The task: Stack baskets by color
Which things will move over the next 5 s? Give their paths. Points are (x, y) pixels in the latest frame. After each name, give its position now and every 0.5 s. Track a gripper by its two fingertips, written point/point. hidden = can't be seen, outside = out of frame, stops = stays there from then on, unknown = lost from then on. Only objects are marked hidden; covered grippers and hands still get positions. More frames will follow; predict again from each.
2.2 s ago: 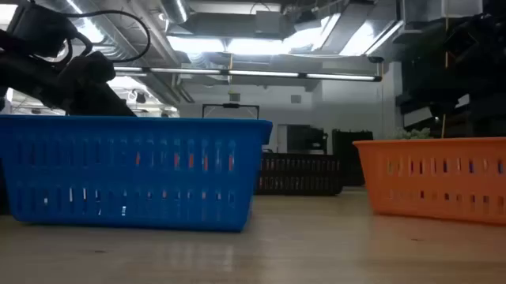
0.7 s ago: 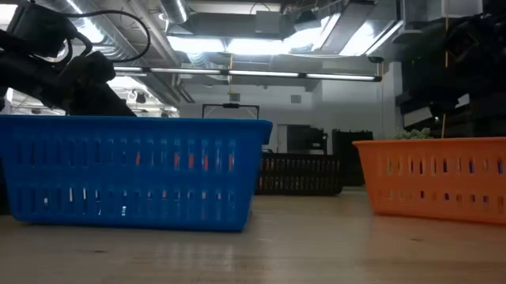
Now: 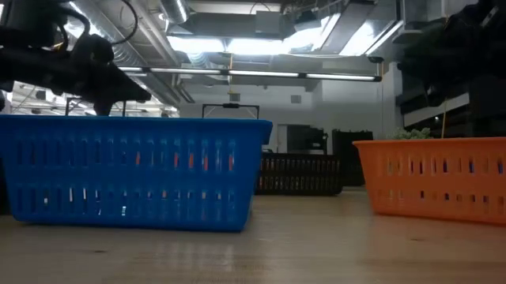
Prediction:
black plastic basket: (291, 174) (291, 174) (291, 174) (291, 174) (291, 174) (291, 174) (291, 174) (294, 174) (305, 174) stops
orange plastic basket: (179, 170) (179, 170) (179, 170) (179, 170) (179, 170) (179, 170) (179, 170) (179, 170) (188, 152) (230, 83) (232, 126)
robot's left gripper: (151, 95)/(151, 95) (154, 79)/(154, 79) (149, 49)/(149, 49) (145, 28)/(143, 25) (156, 65)/(154, 58) (168, 113)/(170, 112) (177, 146)/(181, 146) (172, 162)/(177, 162) (170, 164)/(170, 164) (223, 80)/(223, 80) (231, 125)/(231, 125)
robot's right gripper: (404, 64)/(398, 76) (411, 22)/(400, 38) outside outside/(394, 1) (392, 64)/(385, 74) (384, 71)/(379, 79) (385, 75)/(380, 83) (385, 75)/(380, 83) (385, 75)/(380, 83) (385, 75)/(380, 83) (386, 79)/(381, 87)

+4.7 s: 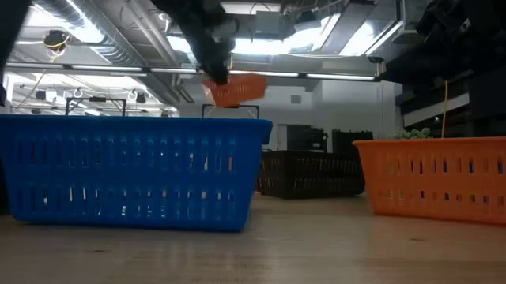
orange plastic basket: (235, 89) (230, 150) (235, 159) (236, 161) (236, 163) (236, 163) (237, 163) stops
robot's left gripper: (228, 93)/(228, 93) (233, 137)/(233, 137) (230, 150)/(230, 150) (232, 156)/(232, 156) (232, 162)/(232, 162) (232, 158)/(234, 158) (234, 147)/(235, 147) (240, 126)/(242, 121) (267, 124)/(266, 122) (271, 142)/(274, 141) (214, 136)/(216, 134)
robot's right gripper: (385, 77)/(381, 85) (387, 84)/(383, 92) (387, 84)/(383, 92) (387, 84)/(383, 92) (387, 85)/(383, 92) (388, 87)/(384, 95) (388, 87)/(384, 94) (388, 87)/(384, 94) (395, 82)/(388, 92) (406, 94)/(398, 104) (407, 99)/(400, 108)

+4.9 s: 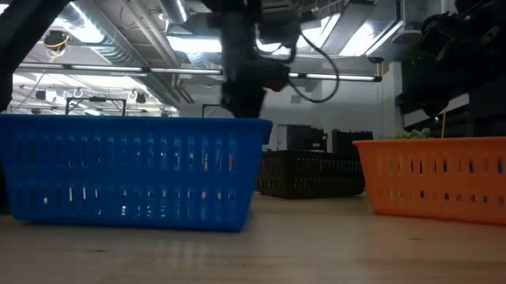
black plastic basket: (308, 174) (331, 175) (349, 175) (349, 175) (349, 175) (349, 175) (349, 175) (326, 142) (305, 110) (317, 120) (329, 137)
robot's left gripper: (243, 141)/(245, 140) (235, 155)/(239, 152) (274, 166)/(280, 165) (199, 130)/(201, 132) (148, 111)/(148, 114) (121, 129)/(122, 133) (123, 128)/(123, 133) (128, 125)/(129, 130) (129, 125)/(130, 130) (135, 124)/(136, 129) (135, 124)/(136, 129)
robot's right gripper: (407, 98)/(400, 108) (407, 99)/(400, 108) (407, 98)/(400, 108) (404, 110)/(398, 118) (358, 101)/(355, 104) (323, 155)/(320, 154) (335, 178)/(331, 177) (318, 165)/(318, 164) (308, 88)/(308, 88) (320, 133)/(320, 133) (326, 141)/(326, 141)

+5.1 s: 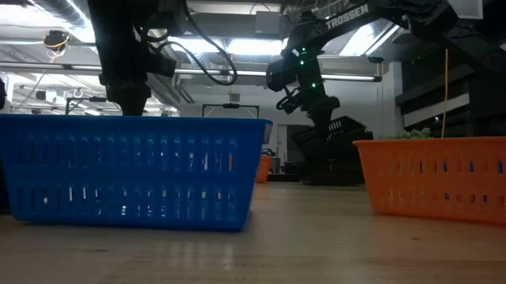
black plastic basket: (329, 139) (321, 150) (320, 158) (321, 159) (319, 152) (318, 159) (318, 168) (318, 170) (318, 170) (318, 170) hidden
orange plastic basket: (451, 180) (451, 180) (451, 180) (451, 180) (451, 180) (451, 180) (451, 180) (451, 180) (451, 180) (451, 180) (438, 179)
blue plastic basket: (468, 174) (468, 174) (468, 174) (468, 174) (468, 174) (468, 174) (468, 174) (468, 174) (468, 174) (449, 147) (404, 149)
black plastic basket: (332, 173) (323, 173) (322, 173) (322, 173) (319, 173) (318, 173) (318, 173) (318, 173) (318, 173) (318, 173) hidden
robot's right gripper: (324, 144)/(324, 144) (317, 153)/(316, 153) (317, 153)/(315, 153) (314, 153)/(314, 153) (311, 142)/(311, 142) (310, 154)/(309, 154) (316, 150)/(314, 150) (320, 101)/(321, 106) (439, 142)/(442, 144) (442, 182)/(442, 182) (387, 119)/(387, 119)

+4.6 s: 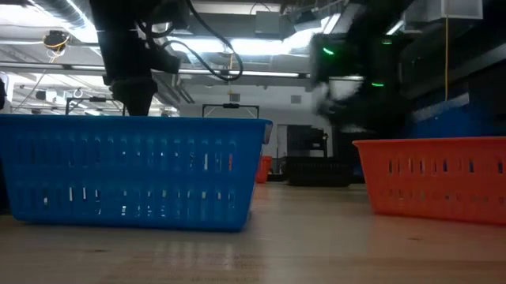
orange plastic basket: (451, 180) (435, 179) (419, 177) (403, 176) (324, 173) (308, 173) stops
blue plastic basket: (444, 140) (394, 151) (344, 162) (294, 173) (235, 171) (223, 171) (223, 171) (223, 171) (223, 171) (223, 171) hidden
black plastic basket: (47, 180) (47, 180) (47, 180) (47, 180) (47, 180) (47, 180) (47, 180) (47, 179) (47, 177) (47, 175) (129, 142)
robot's left gripper: (142, 127)/(143, 130) (144, 127)/(146, 130) (145, 127)/(146, 130) (145, 126)/(147, 130) (145, 126)/(147, 130) (144, 127)/(145, 131) (72, 114)/(68, 111) outside outside outside (22, 63)/(22, 63)
robot's right gripper: (384, 191)/(384, 191) (430, 112)/(430, 112) (458, 180)/(458, 180) (373, 195)/(373, 195) (266, 150)/(266, 150) (266, 127)/(266, 127) (313, 124)/(313, 124) (338, 130)/(338, 130) (337, 130)/(338, 130) (339, 131)/(339, 131) (335, 96)/(335, 96)

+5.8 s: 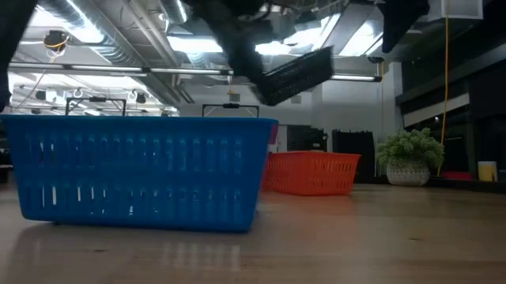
orange plastic basket: (308, 173) (308, 173) (308, 173) (308, 173) (308, 173) (308, 173) (308, 173) (308, 173) (308, 173) (316, 173) (337, 173)
black plastic basket: (293, 77) (306, 98) (313, 117) (311, 139) (313, 152) stops
robot's left gripper: (266, 91)/(266, 91) (305, 115)/(305, 115) (293, 126)/(293, 126) (293, 136)/(294, 136) (291, 136)/(292, 136) (229, 96)/(231, 95) (149, 64)/(150, 61) (133, 86)/(134, 84) (128, 96)/(129, 93) stops
robot's right gripper: (387, 60)/(388, 60) (391, 56)/(391, 56) (396, 54)/(396, 54) (396, 54)/(396, 54) (396, 54)/(396, 54) (386, 63)/(387, 63) (319, 90)/(318, 90) (314, 116)/(313, 116) (329, 151)/(323, 154) (335, 179)/(325, 178) (363, 194)/(362, 194)

